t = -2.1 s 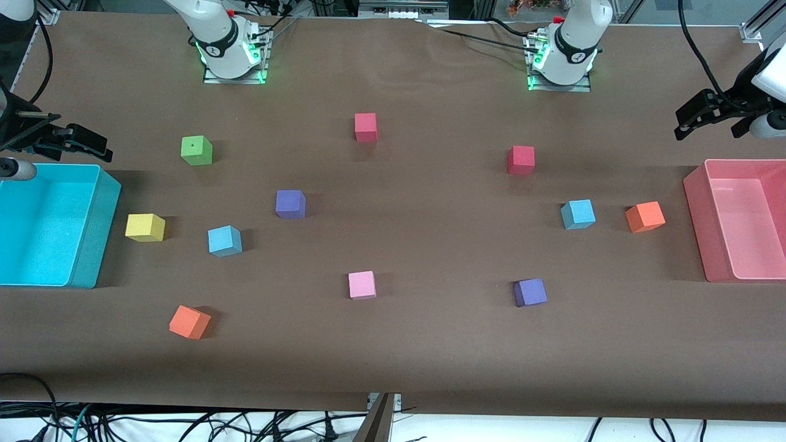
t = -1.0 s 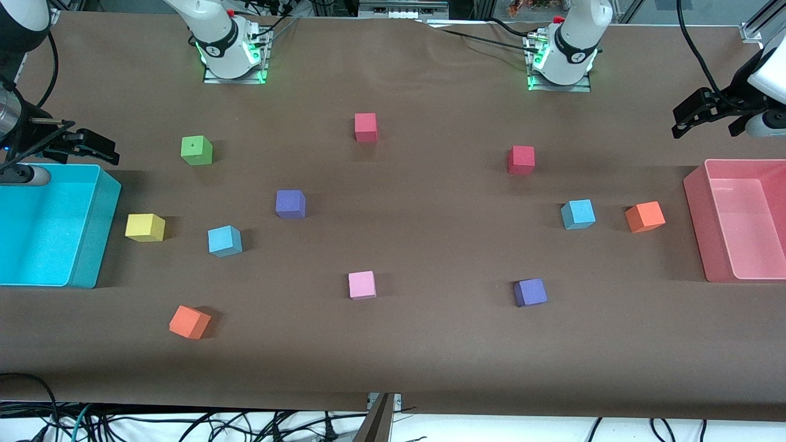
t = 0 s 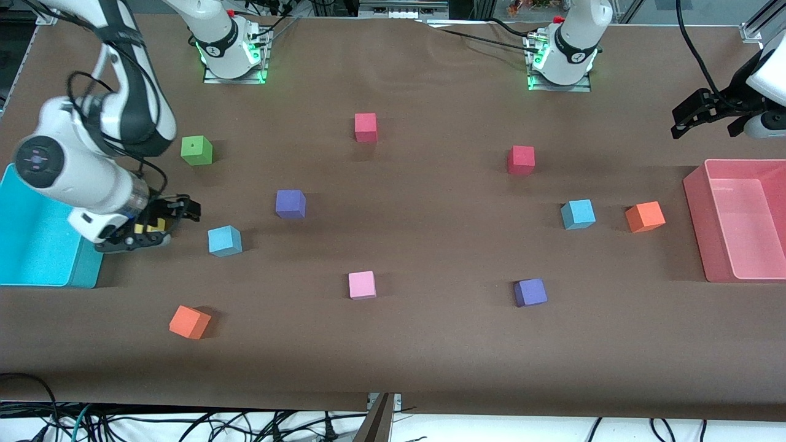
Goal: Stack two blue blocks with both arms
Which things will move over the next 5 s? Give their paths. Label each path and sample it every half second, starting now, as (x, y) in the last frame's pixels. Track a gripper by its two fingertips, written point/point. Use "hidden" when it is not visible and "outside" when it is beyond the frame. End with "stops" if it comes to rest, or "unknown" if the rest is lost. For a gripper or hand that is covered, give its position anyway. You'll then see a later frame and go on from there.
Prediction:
light blue block: (225, 241) (225, 241) (226, 240) (233, 239) (241, 238) (287, 230) (342, 220) (381, 214) stops
robot's left gripper: (675, 134)/(727, 131) (675, 134)/(727, 131) (675, 133)/(727, 131) (675, 132)/(728, 130) (674, 132)/(726, 130) (681, 130)/(735, 127) (678, 132)/(732, 129) (669, 144)/(721, 142) (644, 174)/(691, 173) (611, 199)/(651, 198) (597, 208)/(634, 207)
robot's right gripper: (156, 222)/(195, 217) (191, 238)/(225, 229) (203, 244)/(234, 235) (210, 244)/(230, 238) (220, 241)/(238, 236) (287, 218)/(306, 216) (356, 210)/(374, 212) (363, 212)/(394, 214) (345, 205)/(381, 199) (316, 208)/(347, 188) (316, 216)/(338, 191)

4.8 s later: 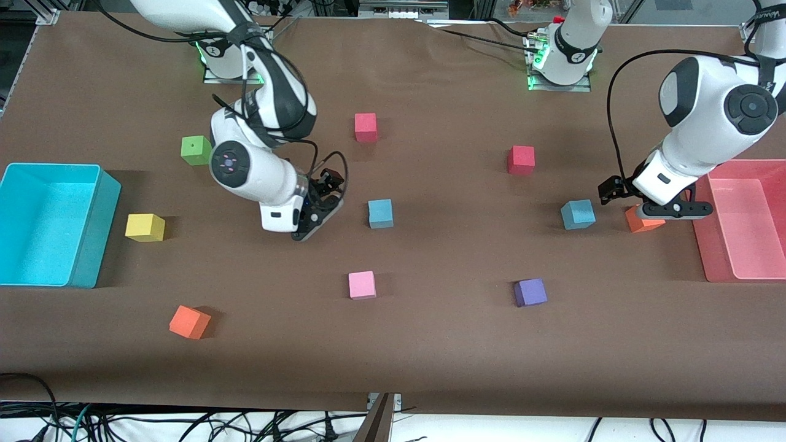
light blue block: (578, 214) (578, 214) (578, 214) (577, 214) (579, 217) (530, 210) hidden hidden (384, 203) stops
robot's left gripper: (604, 201)/(643, 201) (586, 213)/(621, 213) (570, 212)/(603, 212) (563, 215)/(593, 216) (572, 218)/(591, 219) (527, 209)/(549, 210) (445, 202)/(465, 201) (400, 202)/(419, 200) (381, 202)/(400, 199) (374, 205)/(392, 201) (370, 205)/(388, 201)
robot's right gripper: (312, 215)/(338, 191) (330, 213)/(350, 186) (345, 215)/(359, 185) (345, 218)/(357, 188) (344, 224)/(357, 194) (345, 230)/(358, 199) (345, 226)/(358, 195) (350, 216)/(360, 185) (353, 213)/(363, 183) stops

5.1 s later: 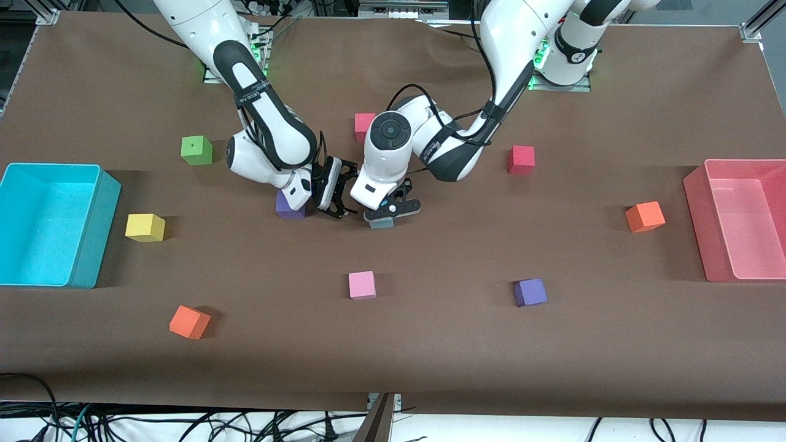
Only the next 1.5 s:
robot's left gripper: (370, 205)/(388, 201) (364, 206)/(396, 199) (403, 224)/(439, 215) (533, 189)/(576, 182)
robot's right gripper: (356, 211)/(365, 181) (356, 211)/(365, 181) (349, 215)/(359, 185) (320, 215)/(332, 183)

